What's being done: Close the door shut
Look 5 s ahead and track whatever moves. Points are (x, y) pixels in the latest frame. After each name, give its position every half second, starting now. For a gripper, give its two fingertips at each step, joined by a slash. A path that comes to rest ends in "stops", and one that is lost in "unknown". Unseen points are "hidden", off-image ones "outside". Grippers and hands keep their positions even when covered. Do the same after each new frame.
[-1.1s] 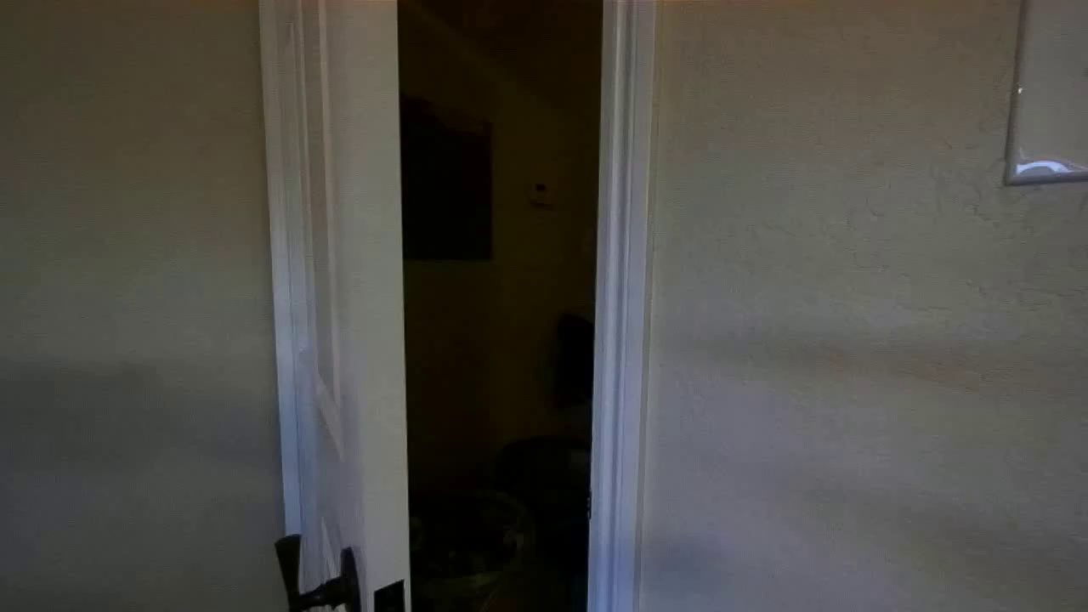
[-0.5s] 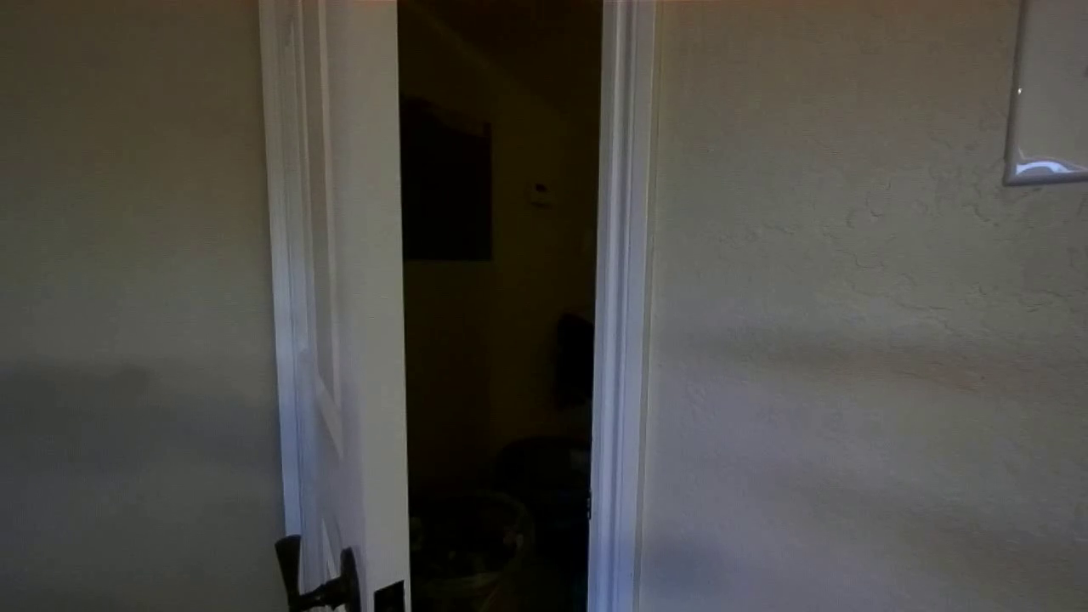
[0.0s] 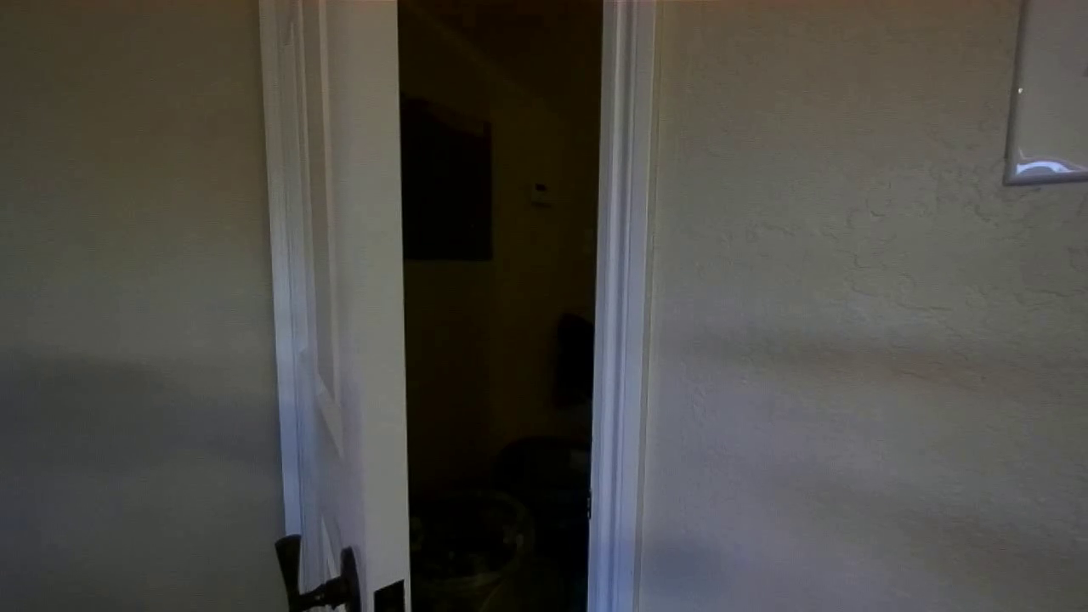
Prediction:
white paneled door: (352, 303) (352, 303) (352, 303) (352, 303) (352, 303) (352, 303) (352, 303) (358, 303) (371, 303) (400, 303) (425, 303)
gripper: outside outside outside outside/(94, 591) outside/(200, 566) outside/(279, 528) outside/(302, 548) (281, 585)/(316, 549) (319, 574)/(344, 546) (379, 554)/(397, 529) (436, 531)/(449, 509)

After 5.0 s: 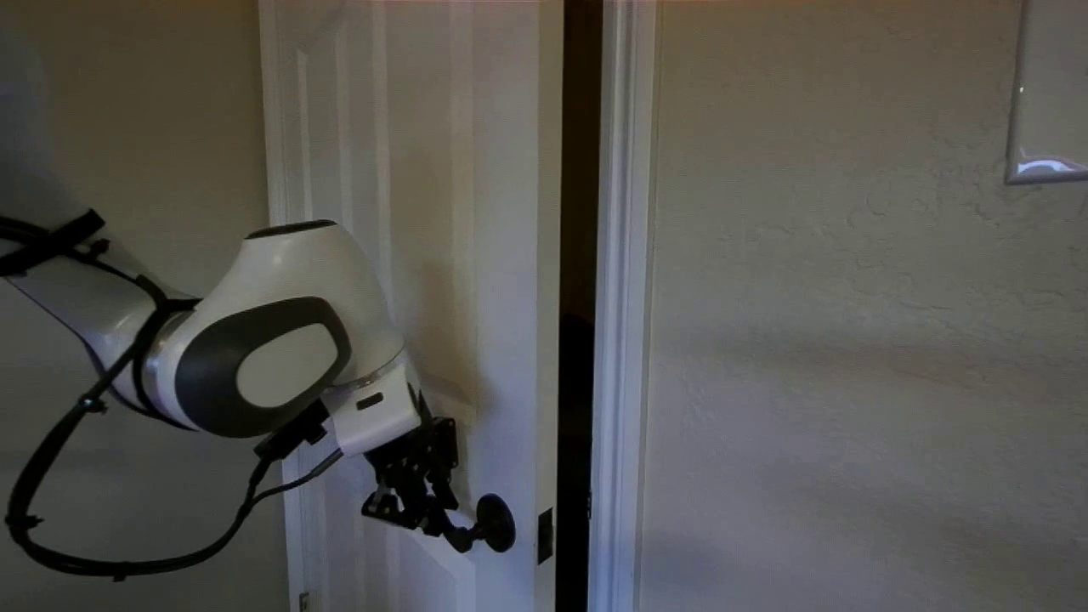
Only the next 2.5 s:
gripper: (436, 531)/(449, 509) (483, 509)/(491, 489) (496, 503)/(503, 485) (493, 481)/(500, 456) (422, 418)/(435, 375) (298, 450)/(331, 407)

